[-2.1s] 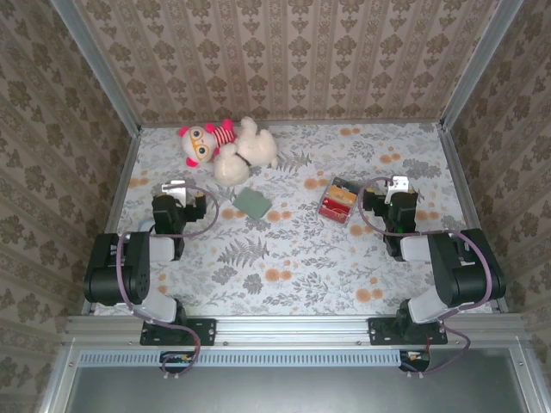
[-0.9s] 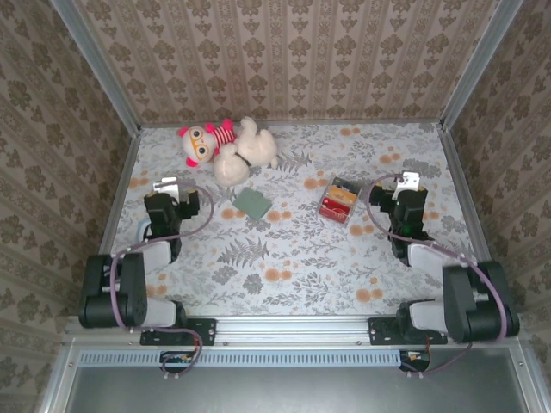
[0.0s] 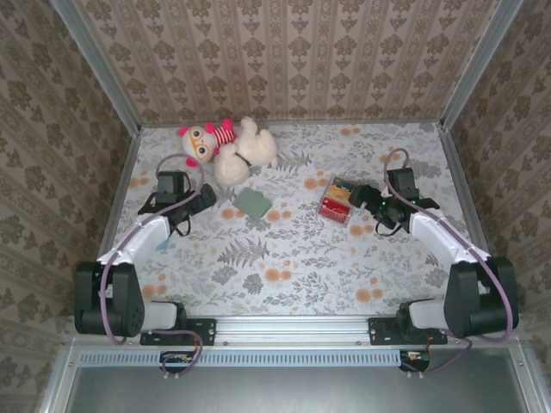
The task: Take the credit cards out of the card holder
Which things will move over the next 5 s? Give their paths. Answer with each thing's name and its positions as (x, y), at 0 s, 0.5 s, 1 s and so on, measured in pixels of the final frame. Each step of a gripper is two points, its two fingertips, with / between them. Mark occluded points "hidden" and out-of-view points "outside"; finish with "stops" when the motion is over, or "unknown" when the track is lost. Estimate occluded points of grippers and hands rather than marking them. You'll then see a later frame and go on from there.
green card holder: (252, 203) (252, 203) (252, 203) (252, 203) (255, 205) (254, 221) (253, 228) (252, 235) (254, 240) (271, 236) (288, 231)
clear box of cards: (339, 200) (335, 199) (331, 197) stops
robot's left gripper: (181, 208)/(208, 195) (210, 210)/(234, 199) (222, 214)/(245, 202) (235, 215)/(260, 202) (239, 205)/(263, 199) (244, 218)/(264, 216) (242, 237)/(266, 237) (246, 228)/(262, 227) (250, 227)/(256, 226) (255, 221)/(255, 221) (287, 210)/(287, 210)
robot's right gripper: (354, 199)/(376, 214) (338, 193)/(358, 206) (327, 187)/(345, 198) (332, 183)/(356, 194) (340, 199)/(365, 210) (338, 200)/(363, 211) (335, 208)/(361, 218) (330, 209)/(355, 218) (324, 212)/(349, 221) stops

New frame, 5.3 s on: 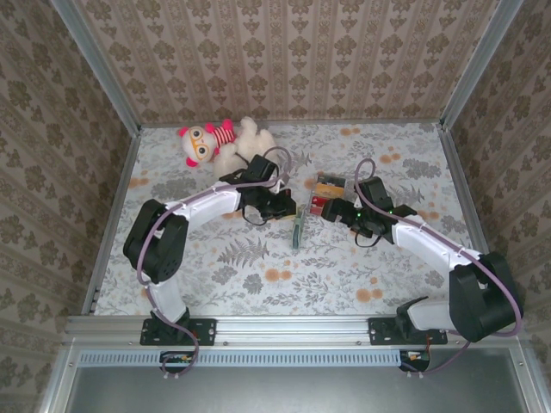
green card holder: (298, 229) (289, 233) (284, 236) (285, 239) (287, 246) (288, 250) (288, 250) (285, 250) stops
robot's left gripper: (295, 214)/(295, 214) (270, 221)/(279, 219) (226, 215)/(255, 209) (206, 230)/(232, 219) (219, 234)/(244, 222) (242, 255)/(262, 245) (262, 256)/(272, 249) (266, 257)/(275, 250) (269, 256)/(276, 251) (272, 251)/(274, 250) (273, 250)/(274, 249)
robot's right gripper: (325, 213)/(350, 224) (315, 224)/(340, 232) (283, 219)/(306, 218) (283, 220)/(303, 217) (303, 232)/(324, 230) (299, 250)/(319, 249) (293, 245)/(308, 244) (286, 253)/(298, 255) (285, 253)/(296, 255) (287, 250)/(299, 252) (284, 240)/(297, 239)

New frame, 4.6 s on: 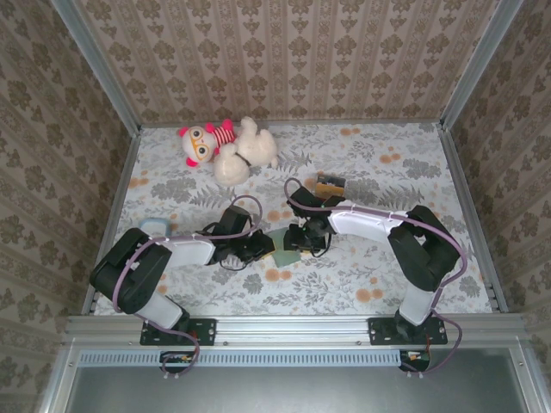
robot's left gripper: (272, 251)/(274, 250) (273, 250)/(274, 249) (273, 250)/(273, 250) (272, 250)/(272, 250) (266, 251)/(266, 251) stops
robot's right gripper: (289, 249)/(302, 250) (284, 241)/(297, 240) (282, 246)/(299, 244) (284, 244)/(299, 242) (298, 234)/(312, 234) (282, 241)/(294, 239) (276, 246)/(292, 242) (279, 245)/(292, 242) (282, 243)/(292, 242) (284, 241)/(294, 241) (305, 236)/(316, 236)

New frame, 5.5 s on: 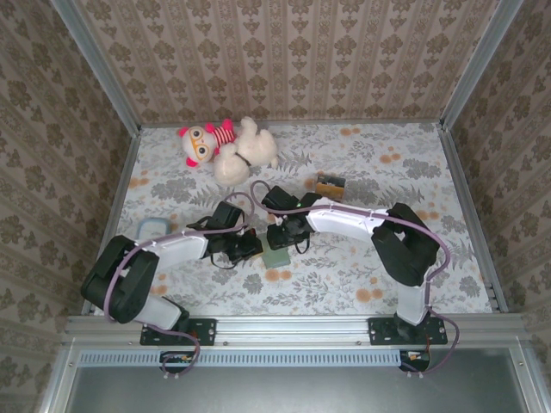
robot's left gripper: (261, 251)/(261, 251) (263, 250)/(263, 250) (262, 250)/(262, 250) (260, 255)/(260, 255) (240, 242)/(259, 232) (216, 236)/(240, 221) (228, 240)/(248, 227) (254, 250)/(269, 241) (263, 247)/(273, 241) (259, 248)/(268, 243) (258, 252)/(268, 246)
robot's right gripper: (275, 244)/(285, 240) (272, 248)/(284, 245) (277, 244)/(279, 243) (292, 236)/(293, 236) (289, 229)/(290, 229) (274, 229)/(275, 229) (300, 228)/(301, 228) (318, 243)/(318, 243) (300, 224)/(313, 224) (288, 249)/(296, 248) (291, 257)/(300, 256)

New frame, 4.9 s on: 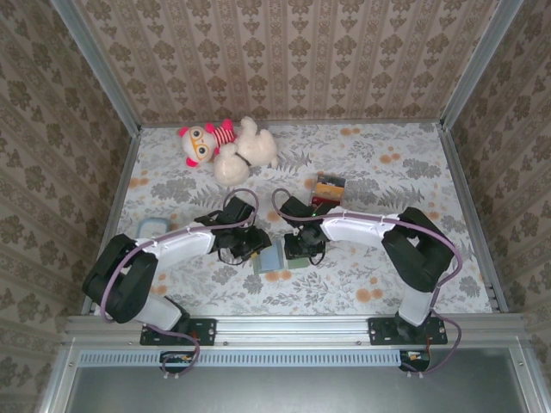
robot's left gripper: (258, 252)/(267, 246) (257, 254)/(267, 248) (262, 252)/(271, 247) (271, 249)/(279, 244) (282, 243)/(291, 238) (272, 238)/(280, 233) (257, 252)/(261, 249) (258, 253)/(260, 252) (258, 253)/(259, 252) (257, 254)/(260, 252) (264, 246)/(266, 245)
robot's right gripper: (291, 256)/(299, 255) (291, 257)/(299, 256) (292, 257)/(299, 256) (292, 256)/(299, 256) (298, 247)/(306, 247) (296, 242)/(304, 244) (278, 253)/(285, 254) (276, 255)/(282, 256) (276, 255)/(279, 255) (286, 254)/(287, 254) (286, 253)/(287, 254)

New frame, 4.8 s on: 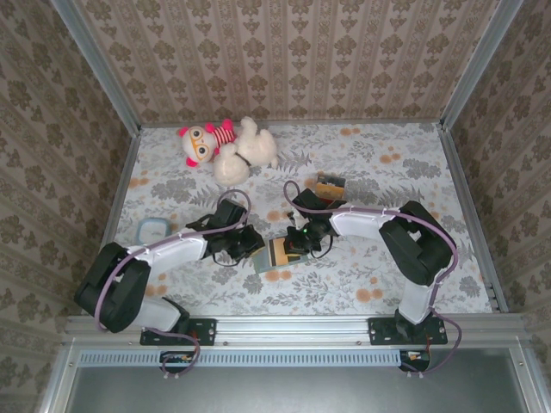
orange card with black stripe: (278, 252) (278, 253) (277, 252) (280, 234) (286, 204) (286, 184) (292, 174) (309, 168) (328, 172) (329, 181) (330, 185)
robot's left gripper: (260, 248)/(262, 246) (266, 251)/(267, 251) (266, 252)/(267, 251) (263, 244)/(275, 237) (269, 208)/(281, 197) (284, 182)/(284, 182) (283, 176)/(285, 174) (238, 206)/(257, 192) (216, 214)/(240, 200) stops
robot's right gripper: (286, 253)/(287, 254) (284, 254)/(286, 254) (280, 253)/(284, 254) (284, 242)/(284, 242) (295, 208)/(296, 209) (292, 186)/(293, 187) (290, 176)/(290, 176) (316, 166)/(316, 166) (331, 175)/(331, 174) (331, 181)/(331, 181) (332, 188)/(333, 187)

